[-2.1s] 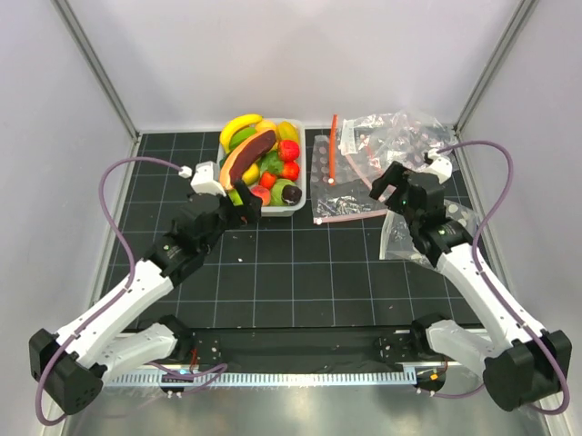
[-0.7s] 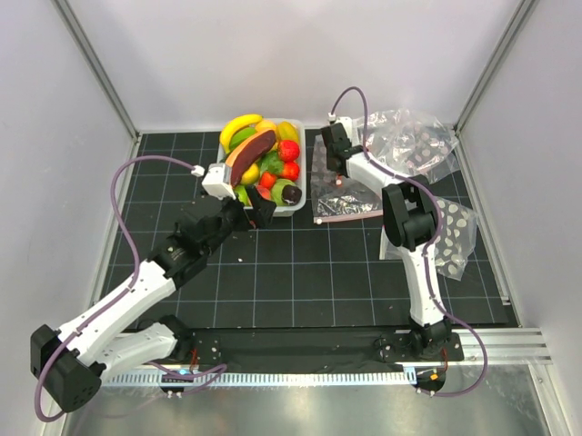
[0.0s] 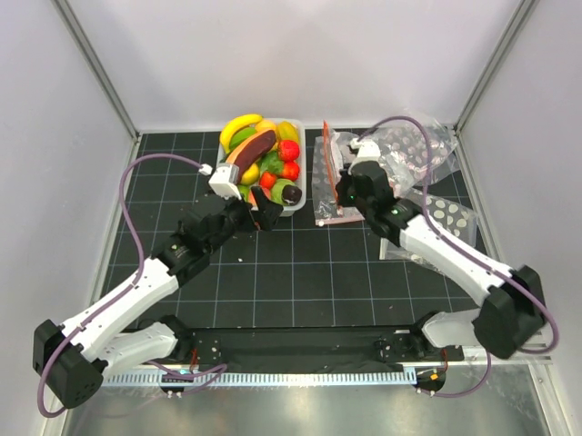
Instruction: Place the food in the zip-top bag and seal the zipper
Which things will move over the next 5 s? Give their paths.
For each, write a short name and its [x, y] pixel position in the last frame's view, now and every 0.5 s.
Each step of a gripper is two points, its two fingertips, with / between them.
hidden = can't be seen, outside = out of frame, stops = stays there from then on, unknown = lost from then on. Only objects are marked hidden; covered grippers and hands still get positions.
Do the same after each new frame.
clear zip bag with orange zipper: [358, 169] [342, 190] [320, 205] [312, 210] [312, 206] [312, 206] [312, 206] [311, 206] [310, 206] [306, 206] [307, 210]
robot's left gripper: [252, 204]/[281, 206] [269, 206]/[294, 210] [271, 204]/[293, 208] [269, 205]/[290, 207] [262, 202]/[286, 204] [269, 207]/[293, 210] [270, 203]/[295, 207] [269, 202]/[295, 207] [272, 198]/[296, 203] [287, 201]/[288, 201] [298, 209]/[299, 209]
robot's right gripper: [339, 187]/[339, 187] [318, 209]/[318, 209] [302, 221]/[302, 221] [292, 227]/[293, 227] [301, 224]/[301, 224] [304, 223]/[304, 223] [304, 223]/[304, 223] [303, 223]/[303, 223] [303, 224]/[303, 224] [305, 223]/[305, 223] [305, 223]/[313, 220]

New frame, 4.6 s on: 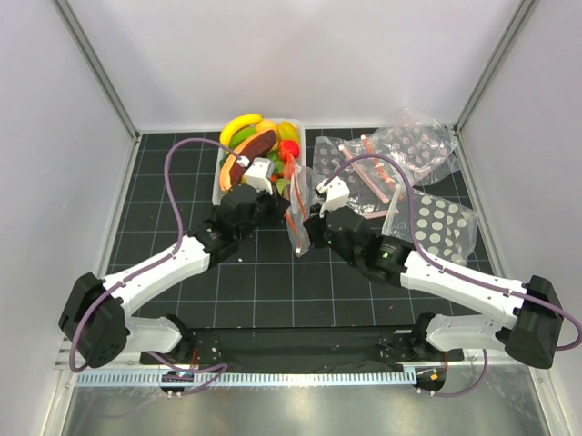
clear zip bag with orange zipper: [306, 206] [307, 211] [322, 214] [338, 216] [344, 215] [351, 214] [351, 214] [350, 214] [349, 215] [345, 217] [342, 220]
dark purple round fruit: [291, 194] [291, 194] [291, 194] [291, 194] hidden [291, 194] hidden hidden [293, 192] [313, 202] [326, 215]
robot's left gripper: [289, 201]/[289, 201] [299, 210]/[299, 210] [308, 214]/[308, 215] [313, 225]/[314, 225] [300, 217]/[318, 222] [271, 201]/[301, 206] [278, 193]/[306, 199] [284, 195]/[296, 198] [282, 195]/[295, 198] [315, 213]/[324, 217] [322, 215]/[331, 220]
robot's right gripper: [305, 223]/[309, 221] [309, 221]/[312, 220] [349, 200]/[349, 200] [351, 202]/[351, 202] [365, 200]/[365, 200] [362, 200]/[363, 200] [359, 201]/[359, 201] [358, 202]/[358, 202] [351, 202]/[351, 202] [341, 206]/[341, 206] [335, 207]/[335, 207]

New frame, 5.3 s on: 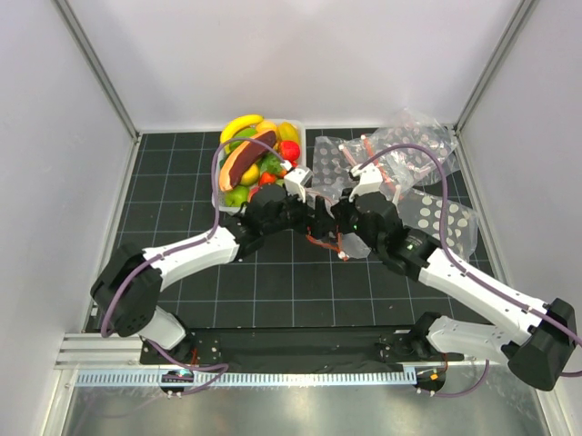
dark purple round fruit: [327, 223] [342, 229] [342, 229] [342, 229] [342, 229] [343, 231] hidden hidden hidden hidden hidden
pink-orange peach: [259, 196] hidden hidden hidden hidden [279, 194] [321, 216] [340, 219] [349, 220] stops
robot's left gripper: [316, 212]/[337, 223] [283, 190]/[312, 197] [241, 197]/[273, 197] [243, 197]/[271, 198] [250, 196]/[268, 197] [267, 194]/[283, 196] [311, 213]/[324, 220] [306, 210]/[332, 222] [264, 195]/[297, 199] [250, 178]/[280, 177] [225, 164]/[257, 167]
robot's right gripper: [334, 208]/[334, 208] [346, 204]/[346, 204] [347, 203]/[347, 203] [346, 204]/[346, 204] [346, 204]/[346, 204] [343, 205]/[343, 205] [334, 209]/[334, 209] [349, 203]/[349, 203] stops

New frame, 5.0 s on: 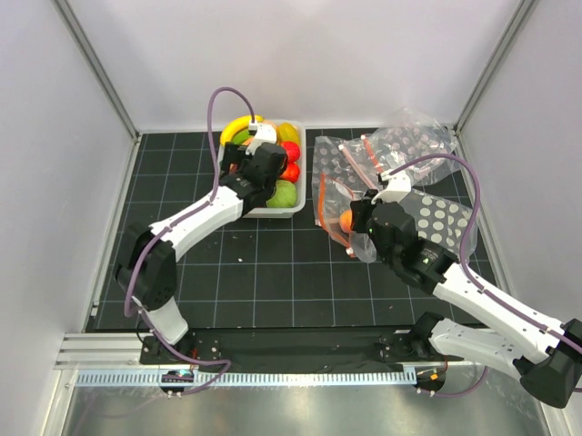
long orange and maroon food slice: [247, 158] [247, 158] [248, 157] [255, 152] [279, 168] [297, 197] [308, 203] [304, 207] [310, 211] [312, 209] [305, 203]
robot's left gripper: [225, 165]/[257, 168] [216, 174]/[245, 179] [218, 183]/[229, 185] [227, 180]/[229, 181] [245, 206]/[248, 207] [262, 225]/[265, 227] [275, 224]/[277, 225] [270, 228]/[273, 229] [268, 231]/[270, 233] [281, 218]/[283, 219] [266, 204]/[269, 211]
robot's right gripper: [354, 203]/[354, 203] [354, 203]/[354, 203] [353, 203]/[354, 203] [353, 203]/[353, 203] [354, 203]/[354, 203] [352, 204]/[352, 204] [356, 203]/[357, 203] [369, 198]/[369, 198] [366, 197]/[366, 197] [353, 199]/[353, 199] [338, 206]/[338, 206]

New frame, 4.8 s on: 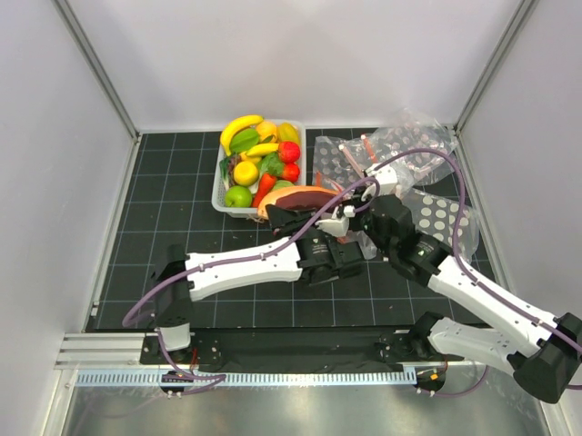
clear zip bag with orange zipper: [347, 222] [343, 225] [338, 227] [329, 232] [329, 242] [327, 250] [323, 249] [326, 240] [346, 228] [358, 231] [360, 232]
long orange and maroon food slice: [305, 202] [305, 204] [308, 209] [319, 237] [330, 246] [329, 253] [325, 253] [328, 246] [346, 234] [361, 238] [364, 239]
robot's left gripper: [270, 206]/[272, 210] [272, 204]/[273, 206] [279, 201]/[281, 208] [290, 215]/[290, 223] [290, 228]/[290, 235] [302, 252]/[299, 258] [307, 229]/[303, 252] [284, 179]/[306, 214] [243, 163]/[282, 168] [254, 184]/[279, 189] [255, 180]/[272, 184]
robot's right gripper: [344, 203]/[344, 203] [337, 206]/[337, 206] [334, 209]/[334, 209] [321, 212]/[321, 212] [314, 212]/[314, 212] [305, 219]/[305, 219] [308, 218]/[308, 218] [329, 207]/[329, 207] [372, 196]/[372, 196] [370, 200]/[370, 200] [368, 201]/[368, 201]

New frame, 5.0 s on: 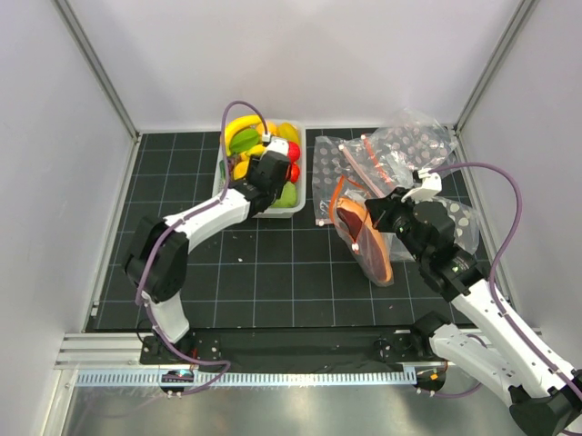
clear zip bag with orange zipper: [360, 232] [360, 232] [359, 232] [357, 232] [341, 235] [332, 240] [362, 233] [357, 235] stops
long orange and maroon food slice: [364, 239] [364, 239] [363, 239] [361, 240] [345, 241] [332, 246] [367, 238] [361, 242] stops
orange carrot with green leaves: hidden hidden hidden hidden [299, 203] [323, 216] [349, 229] [342, 231] stops
robot's left gripper: [255, 180]/[272, 184] [257, 177]/[274, 180] [266, 179]/[279, 183] [269, 181]/[284, 186] [284, 195]/[297, 203] [312, 207]/[322, 213] [335, 221]/[356, 234] [288, 199]/[317, 208] [263, 191]/[294, 195] [258, 188]/[288, 191] [233, 188]/[265, 189]
robot's right gripper: [368, 201]/[368, 201] [366, 201]/[366, 201] [364, 201]/[364, 201] [353, 203]/[353, 203] [335, 208]/[336, 208] [338, 211]/[338, 211] [366, 204]/[366, 204] stops

